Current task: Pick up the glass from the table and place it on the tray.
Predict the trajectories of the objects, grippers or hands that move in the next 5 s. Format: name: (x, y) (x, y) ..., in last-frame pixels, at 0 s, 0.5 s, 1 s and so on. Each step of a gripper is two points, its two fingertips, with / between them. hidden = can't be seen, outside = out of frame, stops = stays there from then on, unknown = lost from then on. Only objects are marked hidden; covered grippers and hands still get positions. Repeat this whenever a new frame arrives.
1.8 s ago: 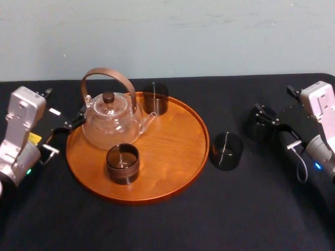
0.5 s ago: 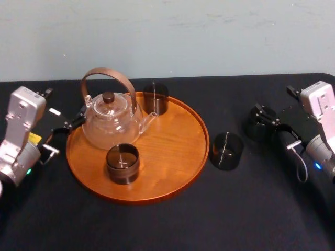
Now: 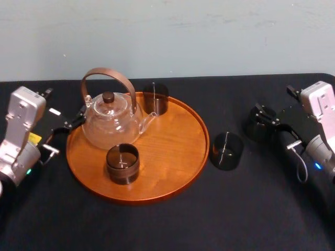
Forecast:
robot's right gripper: (258, 101)/(288, 86) (255, 107)/(285, 90) (252, 125)/(281, 106) (244, 147)/(271, 126) (236, 154)/(263, 135) (235, 155)/(260, 137) (230, 154)/(254, 136) (225, 153)/(249, 136) (218, 153)/(241, 136) (215, 153)/(237, 136) (214, 153)/(236, 136)

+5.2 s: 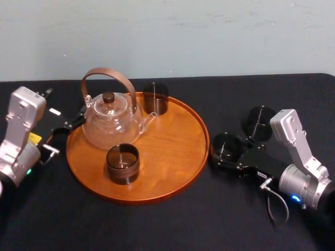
smoky glass cup: (226, 151) (225, 151) (226, 149) (206, 145) (183, 145) (169, 150) (165, 154) (163, 158) stops
robot's right gripper: (214, 153)/(236, 136) (215, 152)/(235, 137) (215, 150)/(235, 134) (198, 147)/(218, 129) (171, 148)/(191, 128) (158, 153)/(176, 132) (154, 158)/(172, 138) (153, 161)/(170, 141) (153, 161)/(171, 141) (153, 162)/(173, 140) (167, 164)/(187, 142)

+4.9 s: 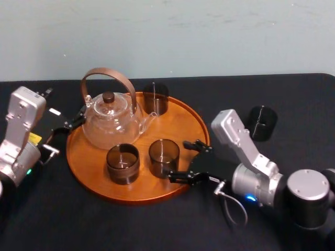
robot's right gripper: (163, 164)/(183, 142) (188, 161)/(209, 139) (215, 155)/(238, 137) (237, 149)/(261, 133) (251, 144)/(276, 131) (260, 139)/(285, 128) (267, 136)/(293, 126) (262, 130)/(287, 120) (252, 125)/(277, 115) (246, 123)/(270, 112) (242, 118)/(266, 108)

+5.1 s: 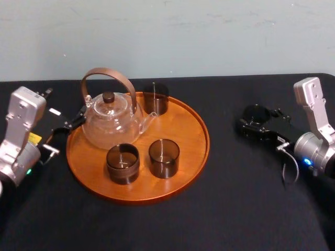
smoky glass cup: (254, 122) (254, 121) (255, 121) (255, 121) (255, 121) (255, 121) (255, 121) (255, 121) (255, 121) (247, 119) (229, 115)
robot's right gripper: (242, 118)/(266, 108) (242, 117)/(266, 107) (243, 117)/(265, 107) (243, 117)/(265, 107) (243, 117)/(265, 107) (243, 117)/(265, 107) (243, 117)/(265, 107) (243, 117)/(265, 107) (243, 117)/(265, 107) (235, 118)/(256, 107) (217, 112)/(238, 99)

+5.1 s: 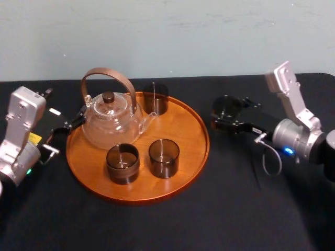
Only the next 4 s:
smoky glass cup: (225, 113) (208, 113) (192, 113) (186, 118) (185, 120) (187, 121) stops
robot's right gripper: (213, 112)/(233, 98) (192, 109)/(212, 94) (179, 112)/(197, 97) (172, 117)/(190, 103) (172, 119)/(190, 105) (171, 120)/(191, 104) (185, 121)/(205, 107) (215, 116)/(237, 101) (259, 99)/(285, 90)

